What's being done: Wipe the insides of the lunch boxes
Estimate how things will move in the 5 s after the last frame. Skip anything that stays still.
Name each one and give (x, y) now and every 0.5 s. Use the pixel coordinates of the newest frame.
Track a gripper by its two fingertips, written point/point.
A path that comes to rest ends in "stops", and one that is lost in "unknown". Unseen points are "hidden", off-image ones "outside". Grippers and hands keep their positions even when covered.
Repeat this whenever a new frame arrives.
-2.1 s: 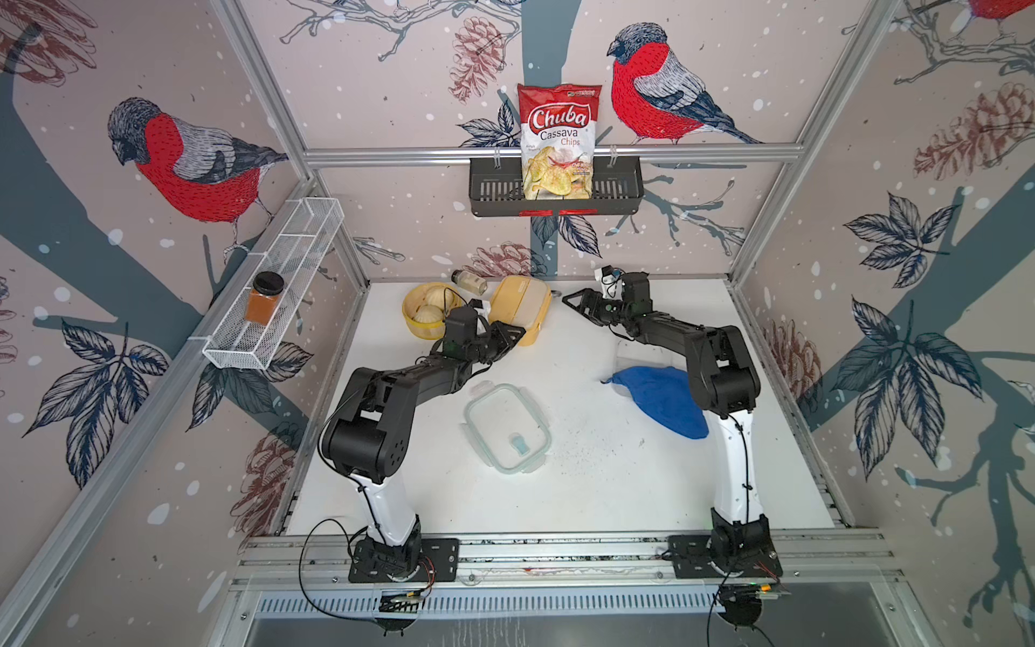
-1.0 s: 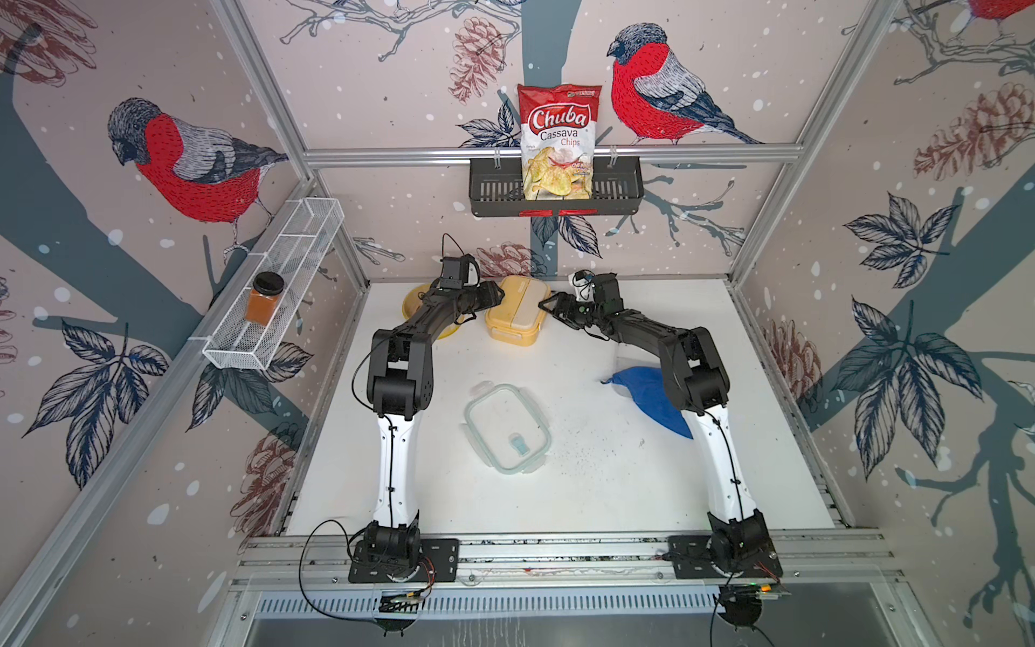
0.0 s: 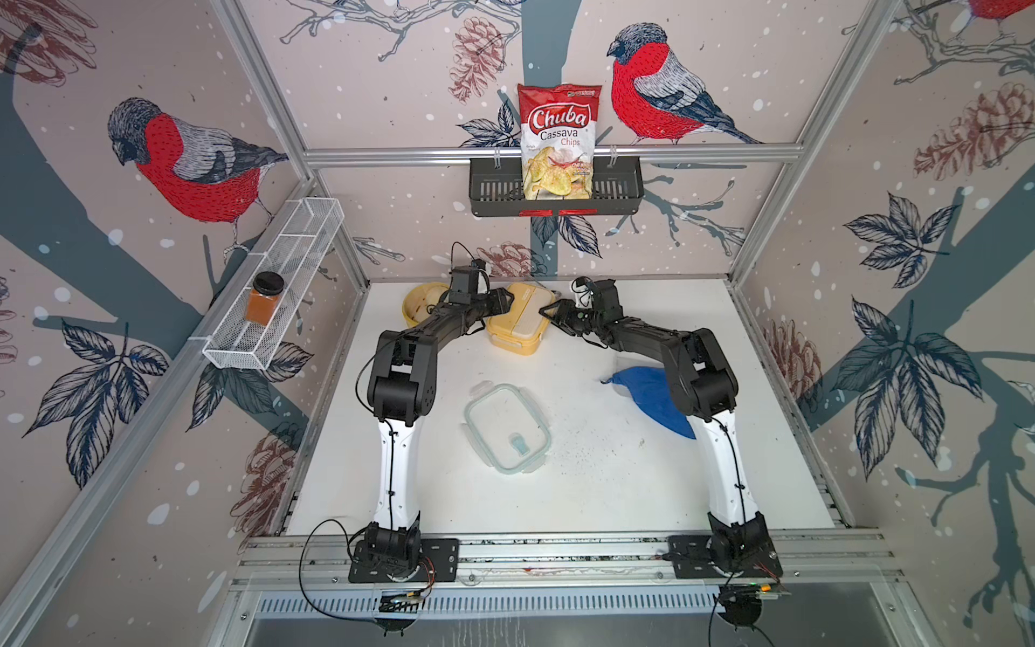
yellow lunch box with steel interior: (522, 322) (532, 340) (545, 358) (551, 367) (554, 367) (555, 366) (553, 363) (555, 357) (550, 358) (533, 364) (533, 364)
yellow lunch box lid: (522, 314) (532, 333) (545, 352) (551, 361) (554, 361) (555, 359) (553, 357) (555, 351) (550, 352) (533, 357) (533, 358)
robot's left gripper: (499, 303)/(515, 300) (516, 313)/(532, 312) (546, 322)/(561, 323) (542, 321)/(560, 321) (506, 349)/(524, 342) (509, 381)/(522, 370) (518, 377)/(525, 367) (521, 369)/(523, 365) (508, 366)/(520, 355) (479, 344)/(502, 335) (508, 341)/(532, 338)
robot's right gripper: (538, 312)/(547, 319) (548, 345)/(557, 353) (551, 375)/(564, 383) (550, 380)/(569, 388) (578, 331)/(603, 335) (568, 345)/(592, 346) (564, 348)/(590, 348) (566, 342)/(592, 343) (561, 346)/(586, 346) (551, 360)/(574, 363) (565, 360)/(583, 366)

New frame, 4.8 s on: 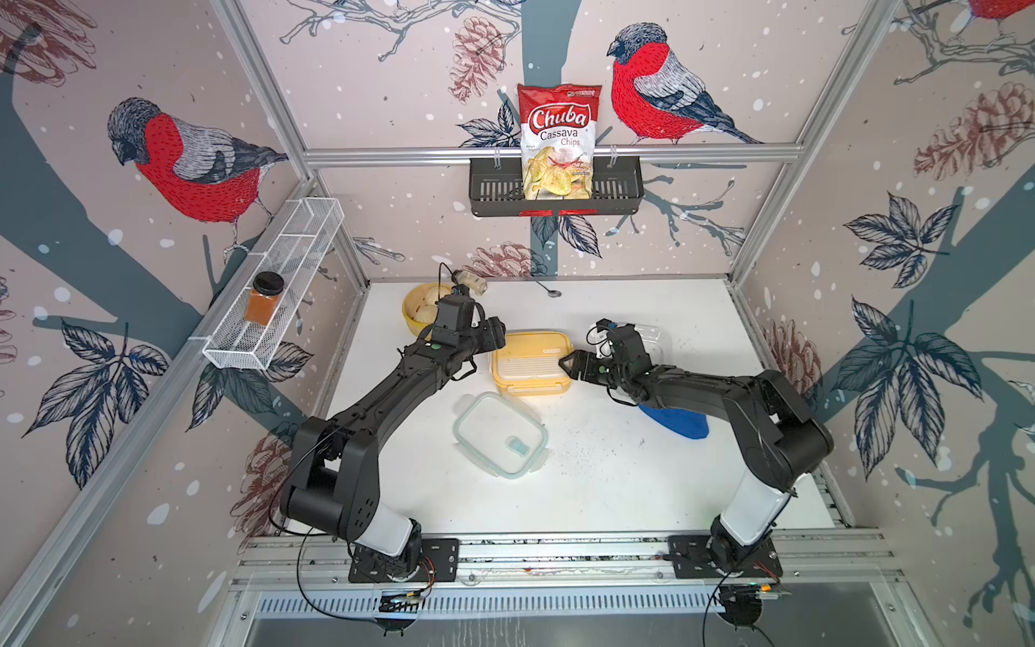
robot's left gripper: (477, 333)/(504, 327) (513, 350)/(537, 348) (516, 345)/(540, 343) (520, 342)/(543, 341) (518, 340)/(542, 339) (495, 335)/(519, 335) (503, 334)/(525, 335) (516, 343)/(537, 345) (523, 350)/(544, 351) (499, 326)/(520, 325) (505, 342)/(526, 341)
robot's right gripper: (560, 362)/(582, 367) (565, 359)/(578, 366) (564, 359)/(571, 367) (567, 356)/(569, 360) (571, 349)/(578, 357) (553, 379)/(563, 387) (541, 383)/(549, 390) (558, 349)/(566, 357) (569, 353)/(575, 363) (570, 345)/(578, 354) (557, 359)/(566, 369)

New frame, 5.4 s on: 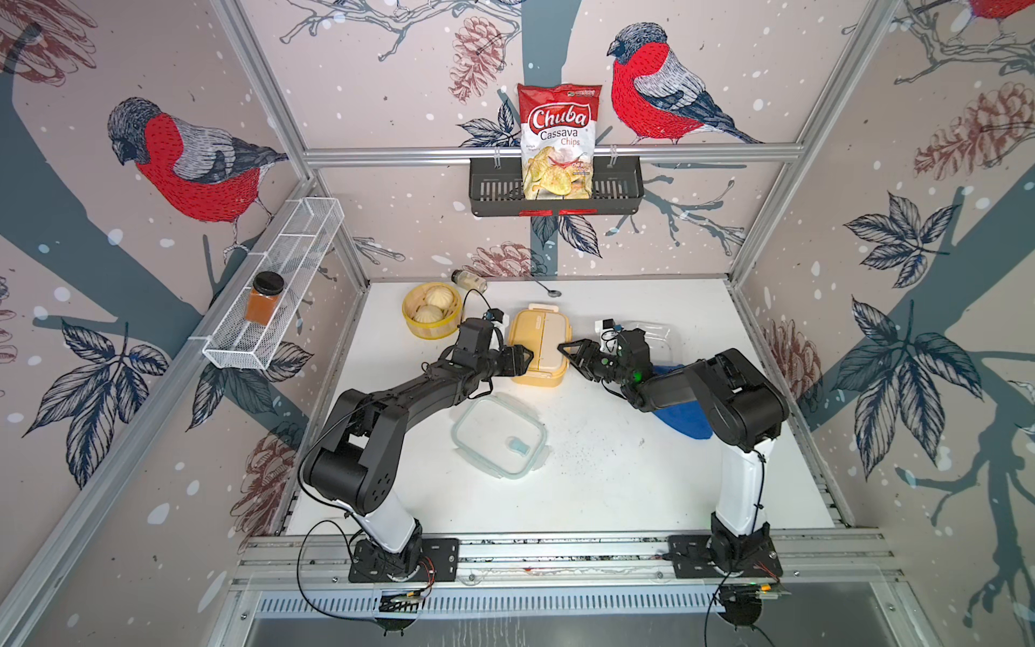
yellow lunch box with steel interior: (539, 349) (537, 348) (537, 348) (530, 347) (521, 346) (522, 346) (526, 346) (532, 345) (539, 345) (552, 343) (563, 340)
yellow lunch box lid: (539, 341) (537, 341) (537, 341) (530, 340) (521, 340) (522, 340) (526, 338) (532, 336) (539, 333) (545, 326) (540, 319)
robot's left gripper: (511, 356)/(532, 355) (515, 326)/(538, 327) (525, 329)/(546, 331) (527, 327)/(548, 330) (520, 329)/(543, 330) (477, 349)/(498, 342) (489, 348)/(507, 341) (499, 348)/(517, 342) (508, 349)/(527, 343) (519, 346)/(537, 341) (499, 344)/(518, 338)
robot's right gripper: (558, 348)/(565, 357) (564, 348)/(568, 357) (562, 341)/(565, 349) (566, 346)/(566, 347) (565, 338)/(570, 348) (546, 329)/(562, 337) (553, 341)/(563, 350) (555, 336)/(560, 344) (560, 328)/(566, 334) (555, 323)/(561, 328) (552, 314)/(558, 317)

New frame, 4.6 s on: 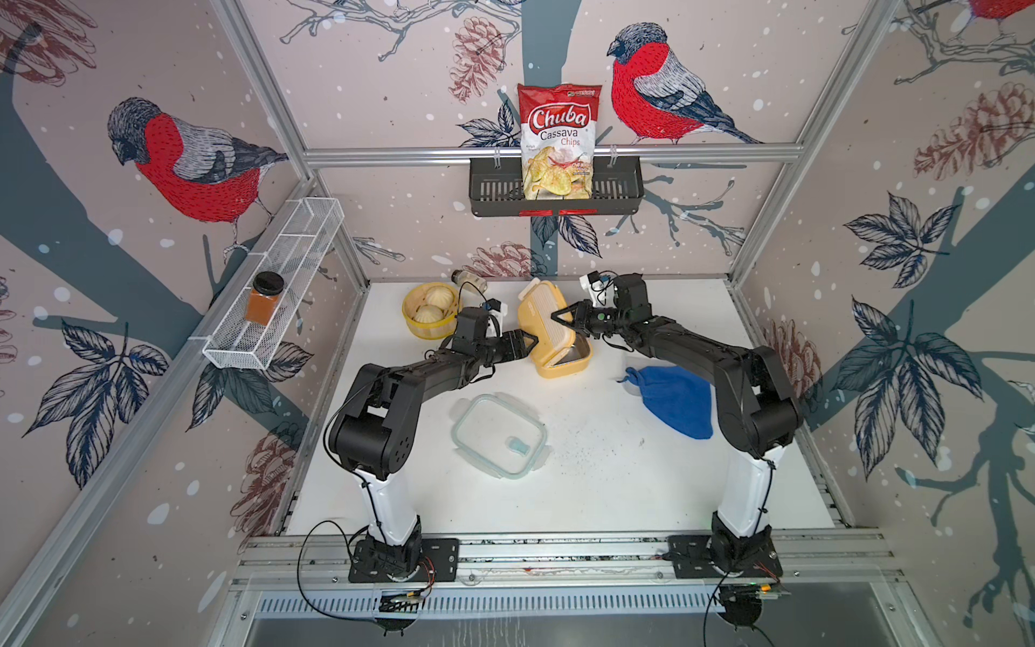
yellow lunch box lid: (545, 322) (539, 319) (526, 340) (513, 362) (500, 383) (496, 382) (505, 377) stops
robot's left gripper: (519, 345)/(537, 341) (486, 340)/(506, 333) (441, 331)/(466, 321) (401, 350)/(427, 335) (402, 355)/(429, 339) (419, 343)/(446, 330) (508, 326)/(536, 327) (518, 330)/(546, 333) stops
robot's right gripper: (554, 317)/(557, 320) (543, 312)/(549, 314) (490, 364)/(500, 360) (490, 387)/(499, 380) (478, 405)/(494, 393) (496, 359)/(527, 347) (670, 351)/(705, 370) (671, 390)/(697, 411) (670, 396)/(689, 412) (668, 400)/(689, 416) (678, 406)/(680, 408)

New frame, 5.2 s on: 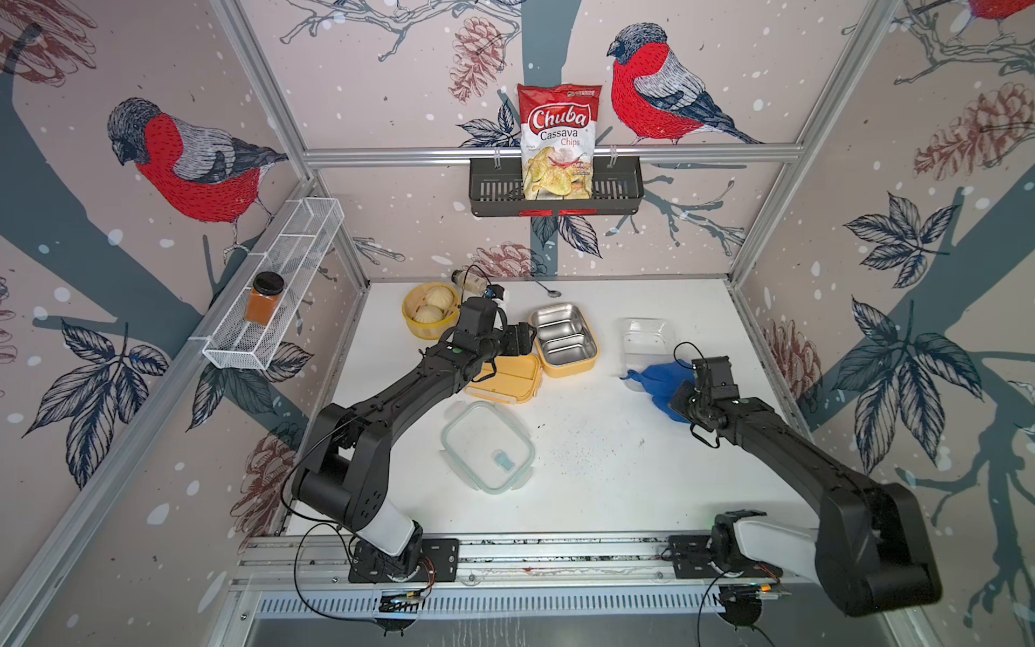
blue cloth: (665, 388) (652, 353) (595, 332) (569, 349) (571, 346) (566, 346) (566, 354) (578, 354) (589, 351) (588, 348) (581, 348)
robot's left gripper: (507, 330)/(534, 330) (514, 326)/(540, 325) (525, 337)/(545, 335) (525, 337)/(541, 335) (521, 333)/(538, 331) (524, 339)/(538, 337) stops
robot's right gripper: (681, 400)/(683, 402) (665, 339)/(667, 340) (606, 315)/(608, 315) (570, 346)/(572, 346) (560, 358)/(561, 358) (546, 357)/(548, 357) (549, 370)/(551, 370) (586, 365)/(587, 364) (605, 351)/(607, 350) (592, 348)/(594, 348) (573, 352)/(575, 352)

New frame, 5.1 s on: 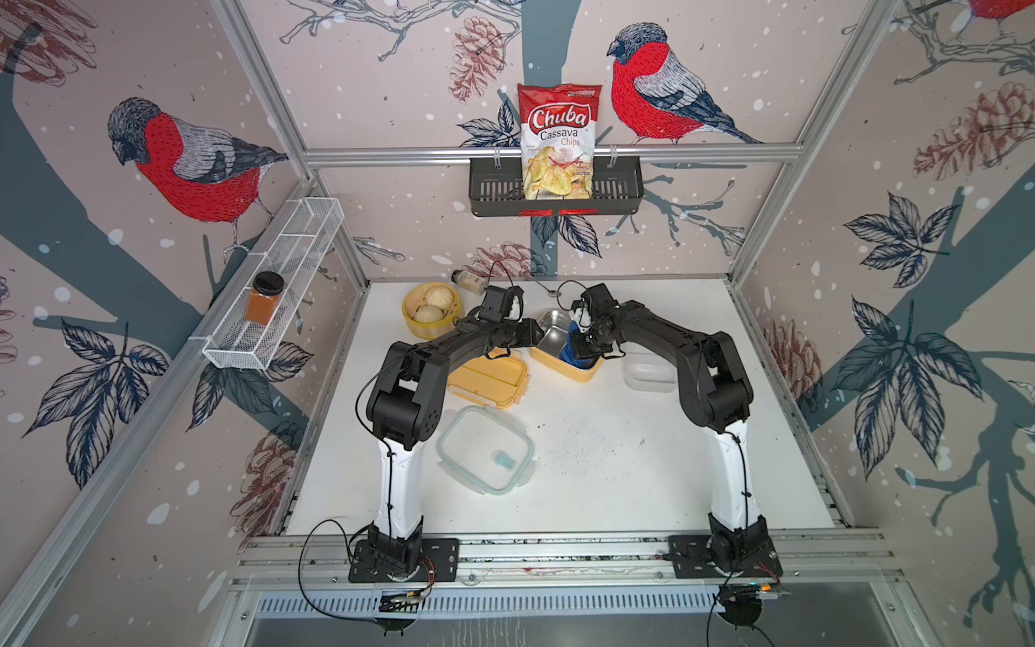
blue cloth: (579, 348) (572, 342) (564, 333) (554, 336) (544, 339) (543, 341) (550, 338) (552, 333) stops
robot's right gripper: (572, 355)/(574, 355) (591, 351)/(593, 351) (569, 315)/(571, 315) (554, 337)/(556, 337) (536, 347)/(537, 348) (538, 357)/(540, 357) (562, 343)/(564, 343) (560, 337)/(562, 336) (539, 339)/(541, 339) (547, 348)/(548, 348) (555, 312)/(556, 312)

